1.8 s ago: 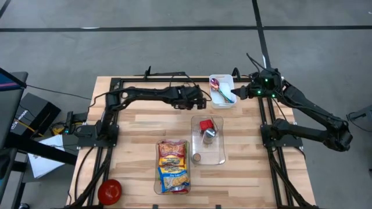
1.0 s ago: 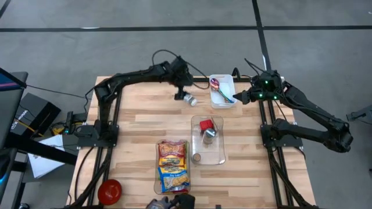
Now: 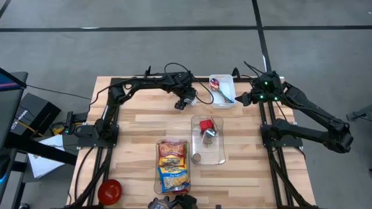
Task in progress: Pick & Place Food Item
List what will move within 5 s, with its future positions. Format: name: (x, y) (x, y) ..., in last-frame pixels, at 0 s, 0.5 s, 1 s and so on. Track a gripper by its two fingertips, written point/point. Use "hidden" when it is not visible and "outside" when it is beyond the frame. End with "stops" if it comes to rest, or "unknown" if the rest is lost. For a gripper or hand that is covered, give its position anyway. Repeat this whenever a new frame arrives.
white-capped spice bottle: (189, 99) (189, 100) (189, 97) (191, 96) (195, 100) (198, 104) (200, 104) (201, 102) stops
robot's left gripper: (191, 95)/(188, 104) (184, 97)/(183, 106) (183, 97)/(183, 103) (189, 92)/(188, 99) (195, 100)/(194, 107) (196, 102)/(196, 110) (197, 101)/(197, 108) (198, 99)/(197, 107) (198, 99)/(198, 107) (198, 99)/(198, 107) (190, 93)/(192, 109)
robot's right gripper: (235, 98)/(239, 97) (235, 99)/(240, 97) (234, 100)/(238, 98) (229, 102)/(230, 97) (221, 98)/(221, 90) (208, 103)/(208, 90) (205, 108)/(206, 94) (205, 108)/(207, 94) (206, 106)/(207, 97) stops

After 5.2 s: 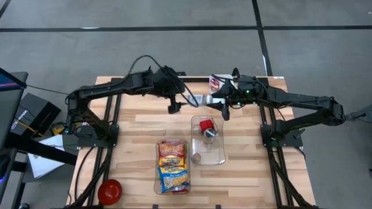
white-capped spice bottle: (200, 100) (208, 110) (216, 133) (216, 137) (215, 140) (215, 144) (216, 144) (216, 143) hidden hidden hidden
robot's left gripper: (185, 87)/(187, 103) (164, 70)/(168, 82) (159, 78)/(163, 88) (158, 73)/(161, 82) stops
robot's right gripper: (207, 106)/(208, 99) (215, 112)/(215, 105) (224, 132)/(223, 127) (223, 138)/(225, 134) (219, 143)/(223, 139) (218, 142)/(224, 139) (216, 141)/(224, 139) (213, 145)/(220, 142) (213, 148)/(218, 144) (211, 147)/(215, 141) (212, 148)/(214, 141)

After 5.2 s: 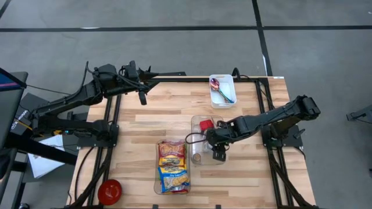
robot's left gripper: (159, 74)/(161, 80) (159, 74)/(161, 80) (159, 74)/(161, 80) (159, 74)/(161, 80) (159, 74)/(161, 80) (159, 74)/(161, 80) (159, 74)/(161, 80) (159, 74)/(161, 80) (159, 74)/(161, 80) (159, 78)/(161, 83) (167, 101)/(167, 104)
robot's right gripper: (212, 148)/(213, 141) (212, 148)/(212, 141) (212, 148)/(213, 141) (214, 150)/(214, 142) (217, 149)/(217, 142) (217, 149)/(217, 141) (216, 150)/(217, 139) (215, 149)/(216, 138) (215, 140)/(218, 129) (220, 126)/(224, 117) (224, 119)/(224, 118)

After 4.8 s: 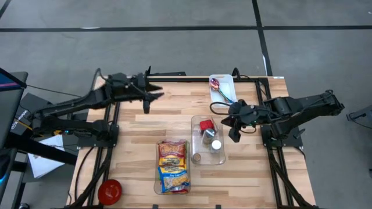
robot's left gripper: (162, 87)/(164, 92) (163, 115)/(163, 115) (152, 120)/(152, 120) (147, 122)/(147, 122) (149, 125)/(149, 125) stops
robot's right gripper: (222, 122)/(222, 121) (231, 105)/(231, 105) (231, 99)/(231, 99) (230, 98)/(230, 98) (231, 100)/(231, 100) (243, 103)/(243, 103) (248, 122)/(248, 122) (247, 118)/(247, 118) (239, 121)/(239, 121) (234, 128)/(234, 128) (232, 129)/(232, 129)

